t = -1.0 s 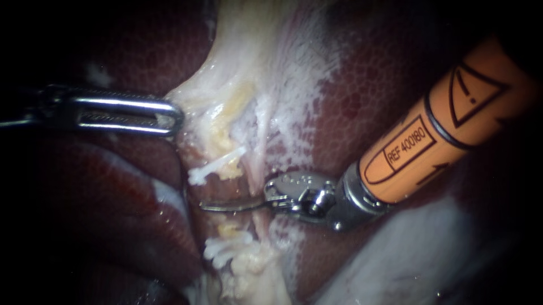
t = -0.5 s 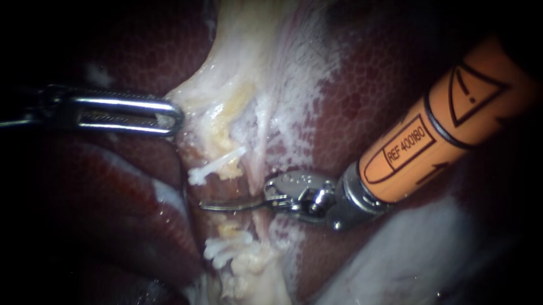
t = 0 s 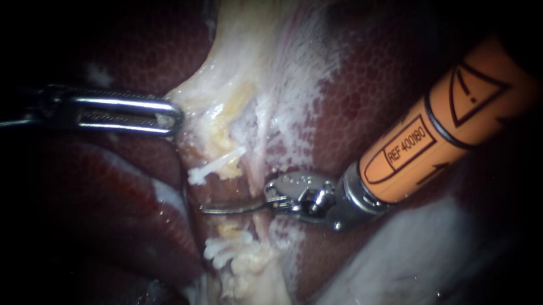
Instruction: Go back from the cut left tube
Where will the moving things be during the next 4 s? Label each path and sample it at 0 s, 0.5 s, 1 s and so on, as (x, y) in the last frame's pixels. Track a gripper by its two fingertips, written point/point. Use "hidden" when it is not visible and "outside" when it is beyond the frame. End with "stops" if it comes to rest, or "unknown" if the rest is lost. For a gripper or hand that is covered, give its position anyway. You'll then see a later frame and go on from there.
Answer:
pale gallbladder with clipped duct: (235, 86) (234, 86) (234, 86) (234, 86) (233, 85) (235, 84) (238, 85) (246, 89) (254, 91)
left gripper: (182, 115)/(179, 125) (181, 115)/(178, 125) (181, 114)/(178, 124) (181, 114)/(178, 123) (179, 111)/(176, 120) (182, 109)/(180, 119) (186, 110)/(184, 119) (214, 133)/(211, 140) (234, 142)/(232, 147)
right gripper: (201, 208)/(202, 211) (203, 214)/(207, 225) (206, 208)/(217, 238) (241, 202)/(263, 241) (296, 180)/(314, 230) (322, 162)/(330, 218) (334, 152)/(343, 210) stops

